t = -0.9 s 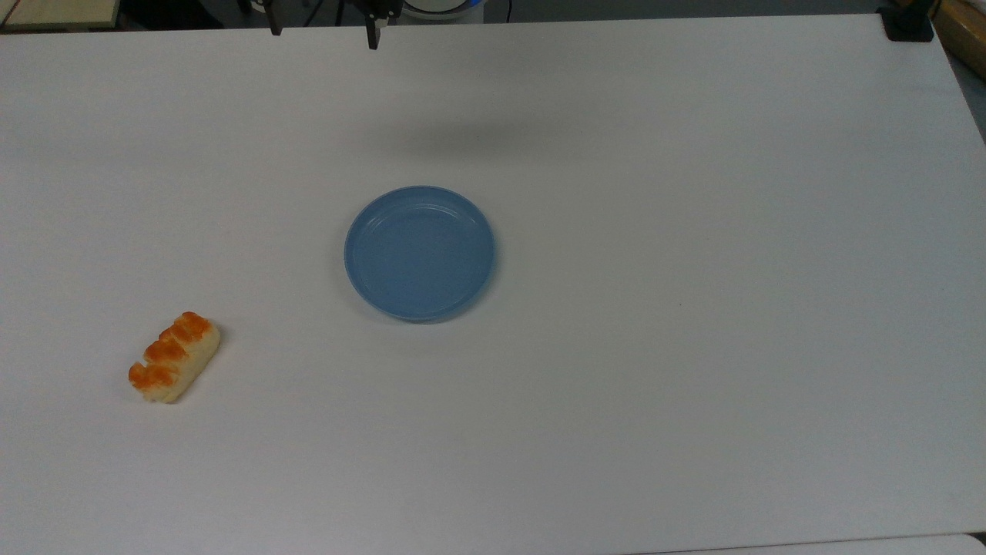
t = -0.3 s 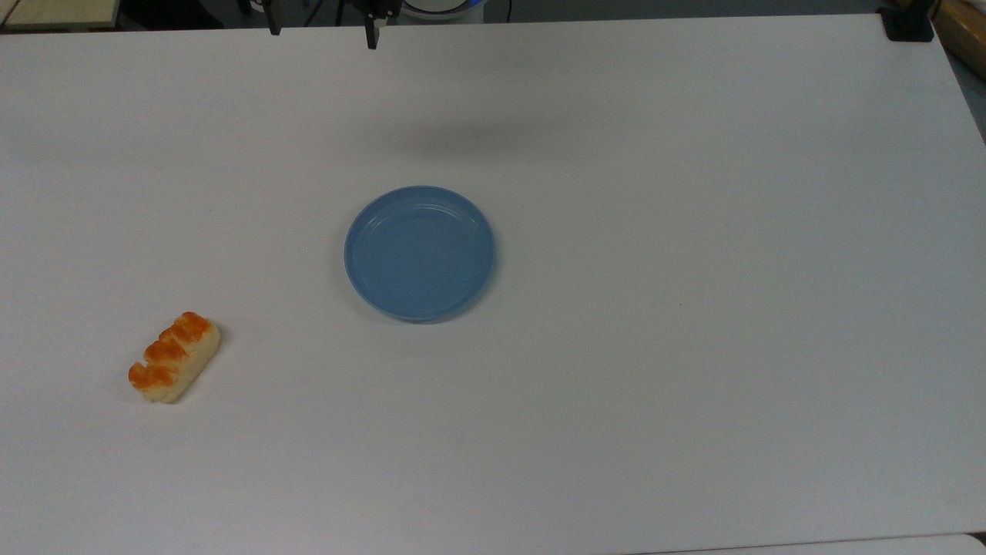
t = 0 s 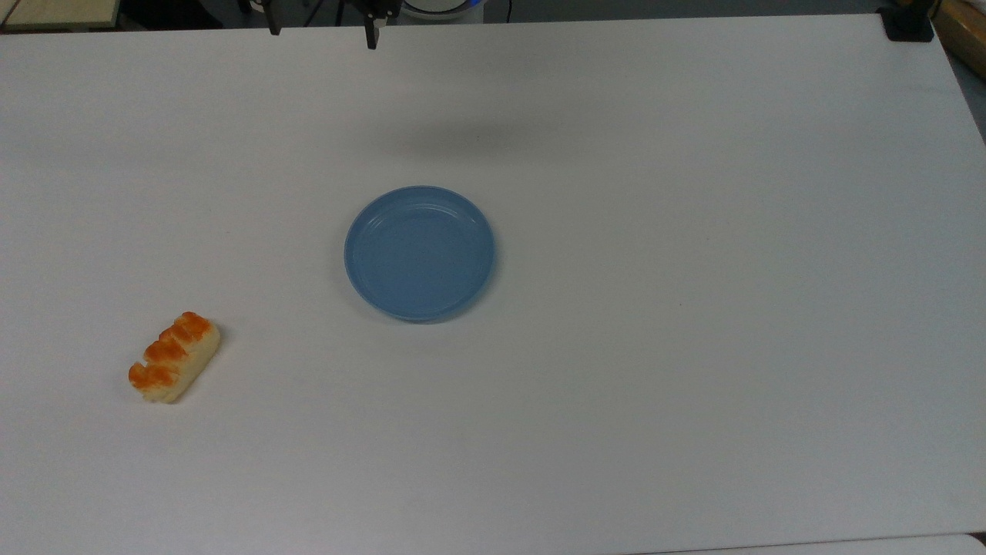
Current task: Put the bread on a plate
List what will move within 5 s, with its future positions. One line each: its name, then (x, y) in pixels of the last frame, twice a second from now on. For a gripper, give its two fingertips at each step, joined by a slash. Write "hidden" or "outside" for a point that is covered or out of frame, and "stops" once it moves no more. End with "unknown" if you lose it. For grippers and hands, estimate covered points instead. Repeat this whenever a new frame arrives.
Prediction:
black two-finger gripper: (276, 34)/(371, 48) (273, 32)/(370, 46) (273, 29)/(368, 43) (268, 29)/(364, 44) (253, 54)/(349, 71) (199, 126)/(287, 149) (127, 195)/(195, 232) (115, 223)/(155, 277) (126, 256)/(160, 312) (142, 301)/(182, 354) (152, 333)/(198, 384)

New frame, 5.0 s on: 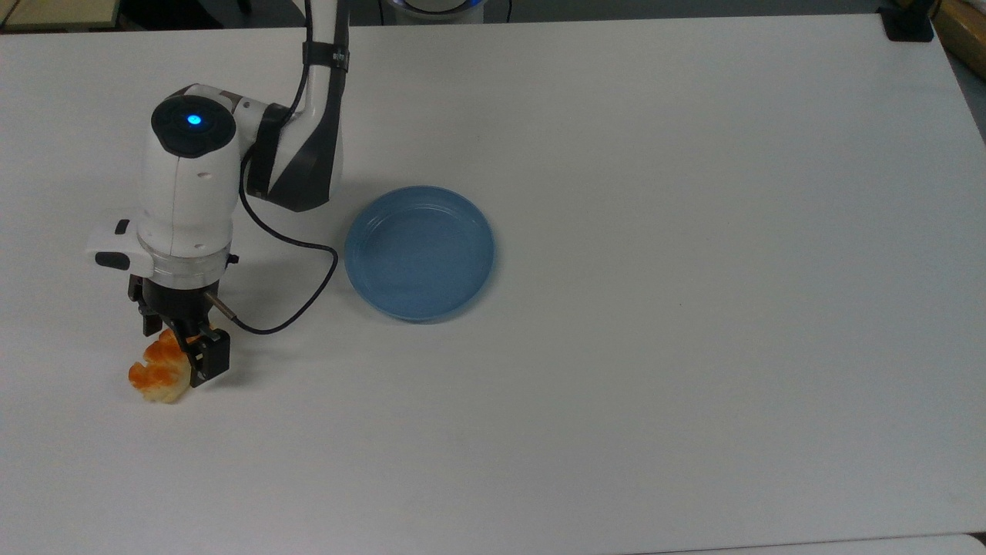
toasted bread roll: (174, 358) (170, 353) (164, 353) (133, 338) (232, 294) (344, 274) (402, 256) (418, 246) stops
black two-finger gripper: (153, 333)/(199, 384) (147, 336)/(188, 378) (154, 342)/(179, 375) (126, 327)/(152, 361) (220, 286)/(251, 315) (327, 267)/(359, 292) (382, 249)/(415, 271) (385, 236)/(435, 263) (370, 225)/(435, 259) (346, 179)/(421, 206) (334, 127)/(420, 145)

